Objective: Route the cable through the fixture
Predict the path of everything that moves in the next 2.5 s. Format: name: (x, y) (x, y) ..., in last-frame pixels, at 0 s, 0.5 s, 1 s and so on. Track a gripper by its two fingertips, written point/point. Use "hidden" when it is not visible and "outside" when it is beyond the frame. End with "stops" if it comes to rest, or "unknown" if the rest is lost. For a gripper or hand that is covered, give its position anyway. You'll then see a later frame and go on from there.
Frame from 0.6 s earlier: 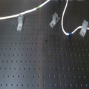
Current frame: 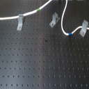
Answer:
white cable with colored bands: (48, 18) (47, 18) (46, 17) (46, 18) (46, 19) (46, 20)
robot gripper: outside outside (52, 1)/(53, 0) (52, 5)/(53, 4) (51, 9)/(52, 8) (51, 14)/(52, 12)

